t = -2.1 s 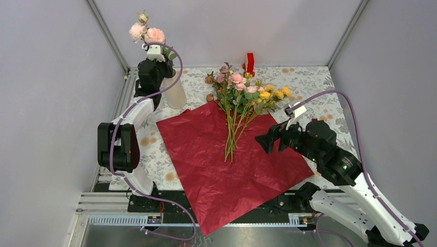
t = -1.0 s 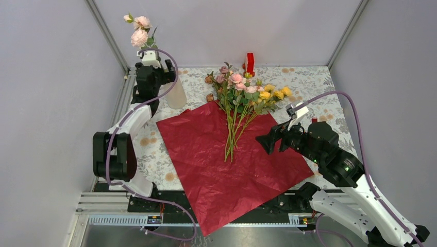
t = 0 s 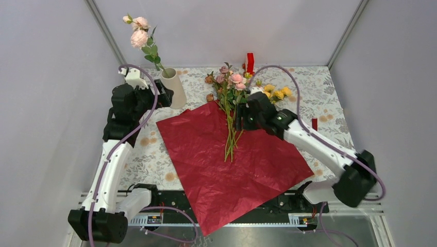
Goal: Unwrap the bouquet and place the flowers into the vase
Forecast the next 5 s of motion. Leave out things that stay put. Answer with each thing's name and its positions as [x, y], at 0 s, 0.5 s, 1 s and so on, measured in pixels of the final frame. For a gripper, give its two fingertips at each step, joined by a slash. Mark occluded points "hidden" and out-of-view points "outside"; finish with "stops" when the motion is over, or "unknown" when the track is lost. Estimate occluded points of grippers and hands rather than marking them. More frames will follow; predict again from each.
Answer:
mauve rose stem: [226, 107] [226, 107] [226, 107] [226, 107] [226, 107] [226, 104] [227, 98] [220, 94] [214, 95] [212, 96] [192, 73]
robot's left gripper: [153, 93]/[172, 91] [152, 96]/[172, 95] [152, 98]/[173, 97] [151, 98]/[171, 97] [151, 99]/[171, 98] [151, 98]/[171, 98] [154, 98]/[174, 97] [198, 103]/[208, 105] [213, 101]/[214, 105] [220, 108]/[220, 109] [210, 90]/[210, 90]
robot's right gripper: [234, 125]/[246, 124] [217, 108]/[226, 106] [225, 112]/[231, 111] [227, 111]/[228, 111] [226, 112]/[228, 111] [227, 111]/[227, 111] [227, 105]/[227, 105] [221, 110]/[221, 110] [215, 120]/[215, 120] [215, 122]/[215, 122] [224, 121]/[231, 113]

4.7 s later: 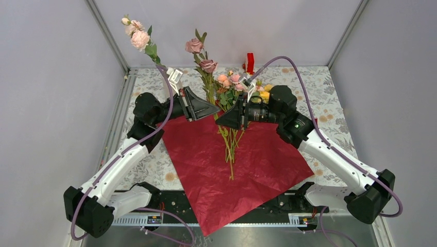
mauve rose stem: [212, 96] [177, 56] [155, 39] [140, 19] [147, 30] [155, 41] [159, 48] [163, 54] [168, 53] stops
robot's left gripper: [220, 108]/[220, 108] [189, 72]/[189, 72] [160, 47]/[161, 47] [143, 22]/[144, 22] [154, 38]/[155, 38] [161, 49]/[161, 49] [163, 55]/[164, 55] [161, 55]/[167, 56] [158, 59]/[170, 59] [153, 63]/[169, 62] [160, 96]/[175, 94]
robot's right gripper: [216, 121]/[216, 120] [236, 120]/[245, 112] [257, 124]/[268, 120] [257, 126]/[267, 122] [257, 126]/[267, 123] [257, 128]/[267, 125] [257, 129]/[267, 126] [257, 129]/[267, 127] [258, 129]/[269, 127] [262, 131]/[273, 130] [248, 130]/[258, 130]

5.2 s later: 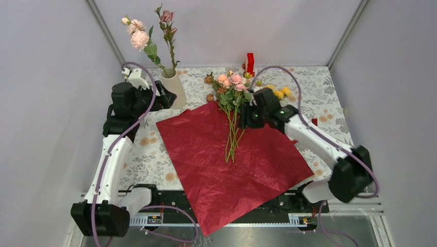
rust-orange rose stem: [223, 106] [223, 106] [223, 106] [223, 106] [223, 106] [221, 106] [220, 99] [222, 91] [225, 73] [215, 70] [214, 70]
robot's left gripper: [160, 97]/[176, 95] [160, 100]/[176, 98] [161, 100]/[177, 99] [162, 100]/[178, 99] [162, 100]/[178, 99] [162, 101]/[178, 99] [162, 101]/[178, 99] [169, 100]/[183, 99] [197, 99]/[205, 101] [222, 101]/[232, 103] [220, 88]/[228, 89]
robot's right gripper: [238, 126]/[247, 125] [225, 120]/[233, 118] [228, 123]/[234, 121] [228, 122]/[233, 121] [230, 124]/[233, 123] [231, 123]/[231, 123] [229, 114]/[230, 114] [234, 116]/[234, 116] [238, 109]/[239, 108] [226, 115]/[227, 114] [225, 116]/[225, 116]

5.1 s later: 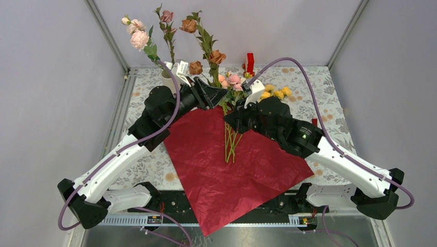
rust-orange rose stem: [214, 70] [214, 73] [213, 74] [169, 51] [146, 24] [152, 14] [161, 26] [162, 39] [163, 48] [164, 57] [164, 60]
robot's left gripper: [221, 89]/[228, 90] [222, 90]/[224, 91] [222, 92]/[223, 92] [185, 67]/[185, 67] [151, 35]/[152, 35] [158, 23]/[159, 23] [164, 33]/[164, 33] [168, 49]/[169, 49] [170, 57]/[171, 57] [169, 62]/[174, 62] [163, 64]/[176, 64]
robot's right gripper: [224, 117]/[225, 116] [224, 119]/[224, 118] [219, 121]/[229, 116] [237, 117]/[256, 110] [268, 115]/[288, 114] [272, 114]/[291, 115] [271, 114]/[290, 115] stops

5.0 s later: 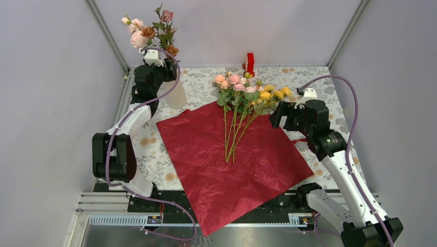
pale pink peony stem: [246, 114] [246, 114] [246, 114] [246, 114] [246, 114] [246, 114] [246, 114] [247, 114] [248, 113] [251, 105] [246, 90]
robot's left gripper: [164, 64]/[176, 64] [157, 72]/[176, 70] [159, 90]/[177, 88] [163, 94]/[181, 92] [164, 95]/[182, 93] [164, 95]/[182, 94] [164, 95]/[182, 94] [163, 95]/[181, 94] [163, 95]/[181, 94] [163, 95]/[180, 94] [179, 95]/[195, 99]
robot's right gripper: [270, 117]/[288, 117] [269, 119]/[287, 120] [266, 124]/[279, 125] [247, 132]/[257, 135] [237, 125]/[244, 127] [238, 119]/[243, 121] [240, 122]/[244, 123] [243, 122]/[244, 122] [243, 118]/[244, 118] [249, 110]/[250, 111] [240, 104]/[241, 104]

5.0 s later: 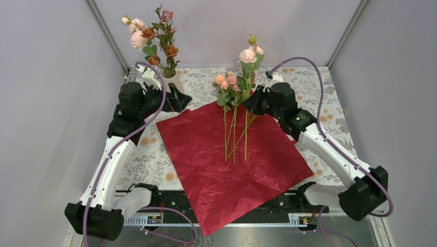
pale pink peony stem: [249, 89] [221, 98] [209, 101] [209, 101] [206, 92] [174, 66] [130, 41] [119, 32] [130, 34] [138, 44] [147, 48]
robot's left gripper: [175, 95]/[191, 97] [216, 108]/[220, 119] [221, 110]/[218, 119] [220, 114]/[220, 114] [222, 113]/[222, 114] [185, 77]/[186, 77] [145, 49]/[146, 49] [135, 35]/[136, 35] [143, 36]/[144, 36] [150, 49]/[151, 49] [158, 53]/[159, 53]
robot's right gripper: [243, 103]/[244, 103] [217, 123]/[217, 122] [214, 127]/[214, 127] [214, 128]/[215, 127] [216, 128]/[219, 122] [243, 116]/[256, 110] [263, 115]/[278, 114] [265, 114]/[279, 114] [264, 116]/[277, 116] stops

